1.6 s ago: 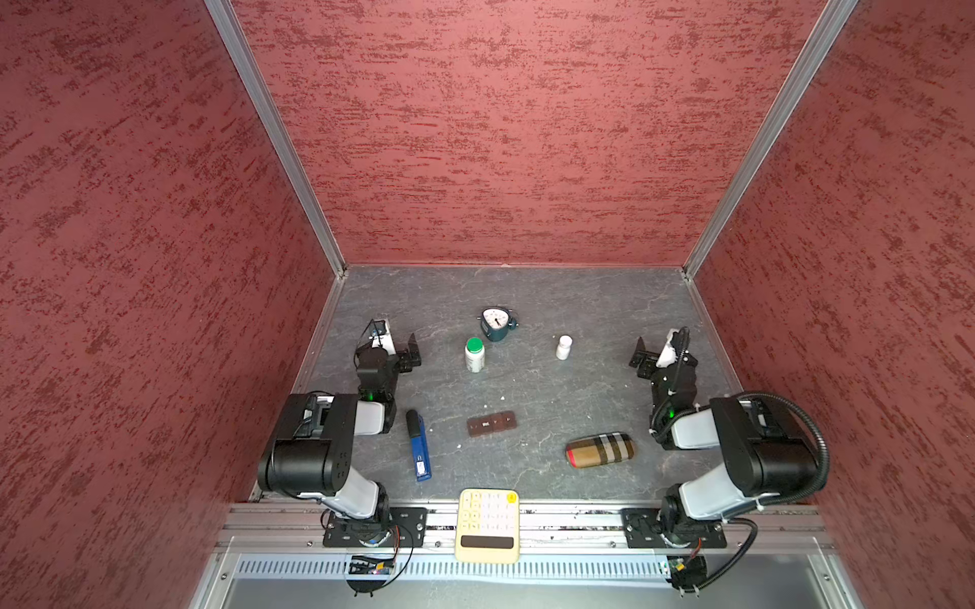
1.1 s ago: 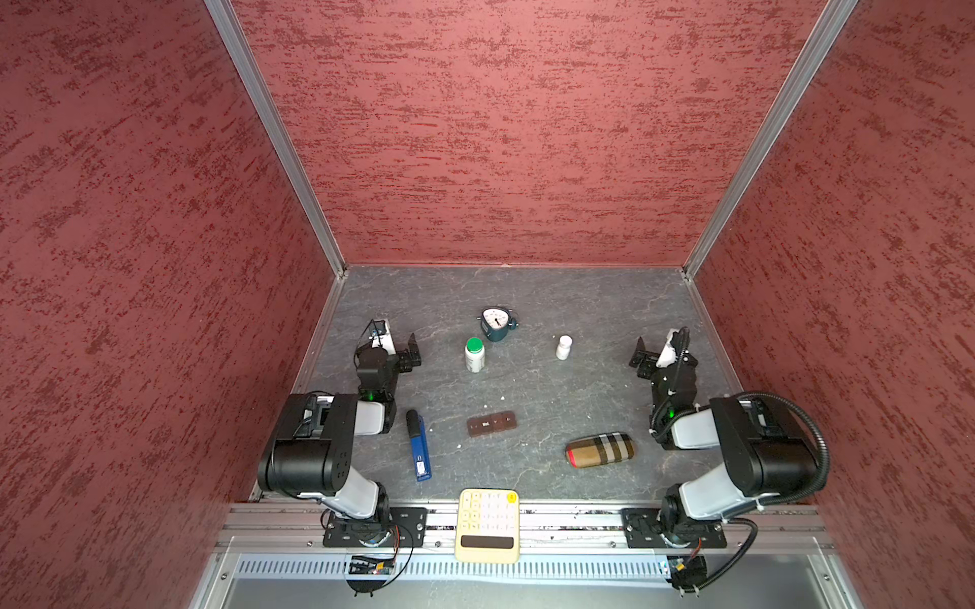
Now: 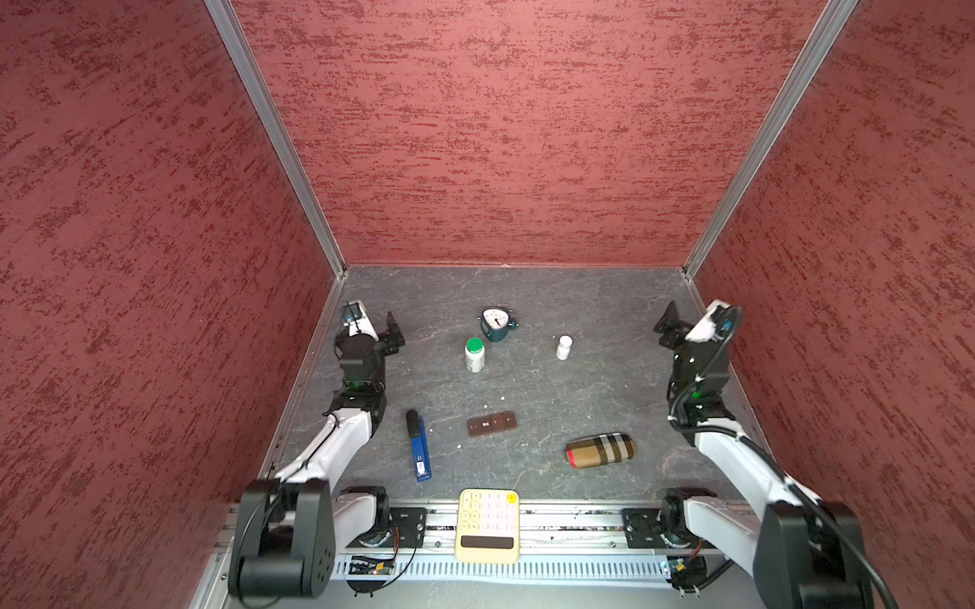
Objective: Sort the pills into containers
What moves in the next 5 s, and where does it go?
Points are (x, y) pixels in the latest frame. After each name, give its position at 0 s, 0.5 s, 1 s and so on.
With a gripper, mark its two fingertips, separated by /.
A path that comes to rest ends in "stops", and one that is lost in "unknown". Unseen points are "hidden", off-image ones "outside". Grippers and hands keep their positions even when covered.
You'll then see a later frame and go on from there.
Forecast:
robot's left gripper: (354, 324)/(389, 314) (368, 332)/(394, 321) (403, 373)/(428, 362) (410, 380)/(435, 370) (407, 389)/(432, 380) (402, 392)/(429, 382) stops
robot's right gripper: (672, 303)/(707, 318) (637, 318)/(657, 333) (578, 350)/(599, 361) (521, 357)/(546, 360) (496, 389)/(523, 399) (491, 400)/(516, 428) (489, 409)/(511, 436) (497, 407)/(515, 426) (488, 390)/(507, 403) (478, 402)/(510, 414) (468, 417)/(495, 426)

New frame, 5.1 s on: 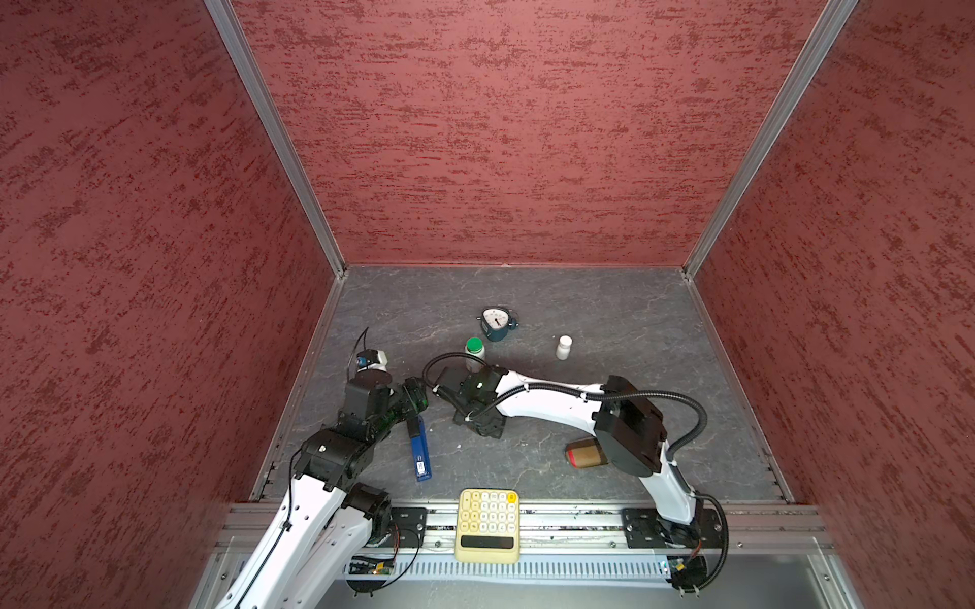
robot's left gripper: (395, 393)/(424, 382) (395, 393)/(424, 382) (400, 393)/(428, 383) (463, 382)/(485, 378) (491, 380)/(513, 378) (506, 374)/(522, 371) (515, 378)/(527, 376) stops
robot's right gripper: (467, 417)/(492, 426) (472, 422)/(490, 428) (484, 426)/(499, 430) (502, 415)/(517, 412) (514, 401)/(528, 397) stops

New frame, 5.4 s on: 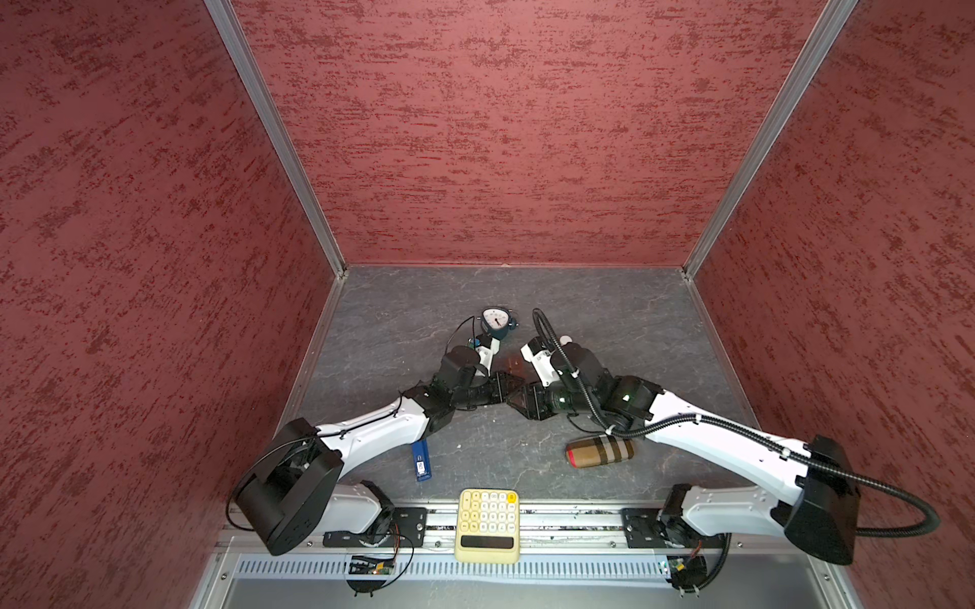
brown pill organizer: (516, 378) (518, 377) (529, 381) (541, 388) (541, 397) (539, 399) (541, 392) stops
robot's left gripper: (517, 384)/(523, 383) (520, 378)/(526, 377) (529, 385)/(535, 384) (543, 392)/(549, 391) (541, 402)/(547, 401) (539, 403)/(545, 402) (541, 395)/(547, 393) (537, 394)/(551, 390) (525, 393)/(545, 388) (516, 381)/(537, 380) (517, 396)/(540, 396)
robot's right gripper: (507, 400)/(520, 396) (503, 404)/(514, 401) (547, 372)/(565, 370) (566, 369)/(586, 370) (569, 369)/(589, 371) (569, 369)/(590, 371) (569, 371)/(591, 372) (569, 372)/(591, 374) stops

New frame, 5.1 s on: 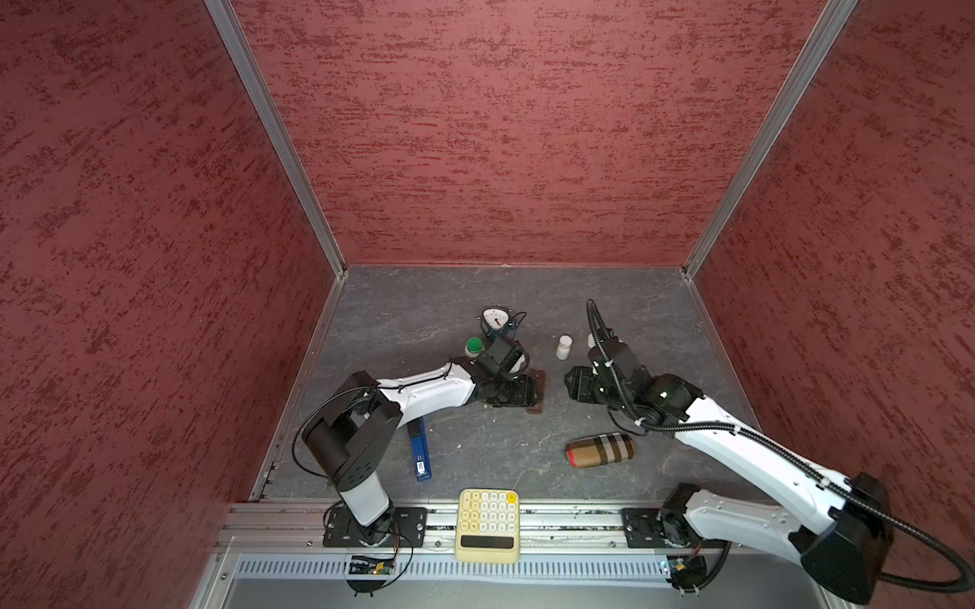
robot's left gripper: (517, 398)/(539, 399) (510, 398)/(527, 398) (510, 399)/(520, 399) (506, 403)/(520, 403) (507, 386)/(528, 386) (462, 357)/(484, 355) (402, 372)/(426, 362) (402, 378)/(426, 367) (405, 380)/(429, 369) (406, 381)/(430, 370) (423, 372)/(446, 371)
robot's right gripper: (566, 378)/(587, 381) (567, 378)/(588, 381) (567, 379)/(588, 382) (566, 381)/(587, 384) (565, 376)/(586, 379) (532, 347)/(552, 349) (464, 347)/(489, 333) (473, 355)/(496, 338) (468, 354)/(486, 342) (468, 356)/(482, 348) (475, 345)/(491, 340)

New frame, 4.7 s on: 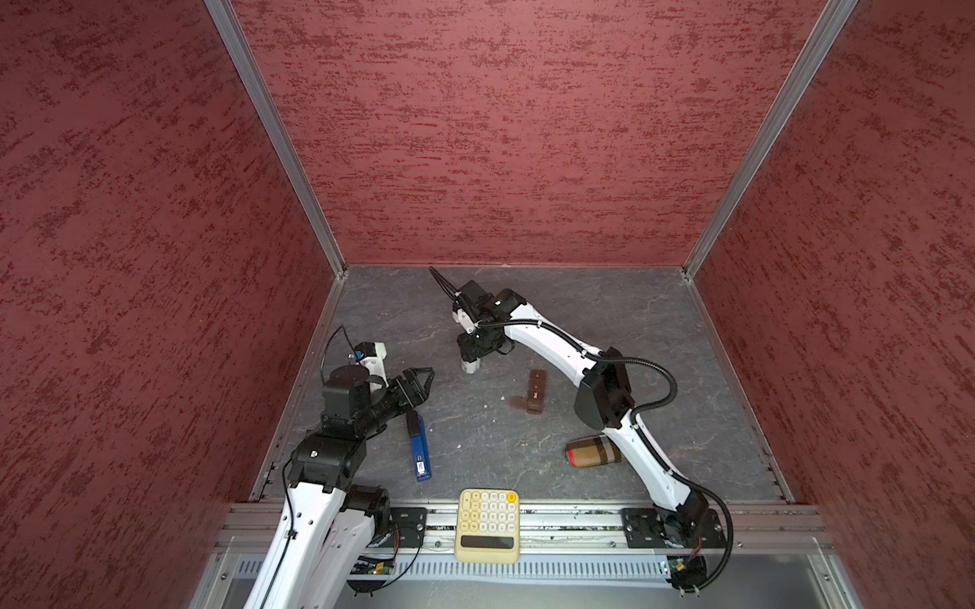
white pill bottle with green cap: (471, 358) (508, 343) (536, 356) (541, 375) (538, 378) (540, 378) stops
robot's left gripper: (408, 382)/(432, 371) (449, 364)/(472, 372) (507, 357)/(528, 381) (528, 363)/(545, 393) (534, 365)/(548, 394) (537, 370)/(547, 392) stops
robot's right gripper: (467, 355)/(481, 348) (502, 337)/(518, 335) (539, 353)/(554, 354) (542, 369)/(556, 372) (538, 371)/(552, 374) (539, 372)/(553, 376) (542, 374)/(555, 378) (542, 376)/(555, 380) (547, 367)/(563, 373) (556, 366)/(566, 370) (560, 365)/(572, 368)

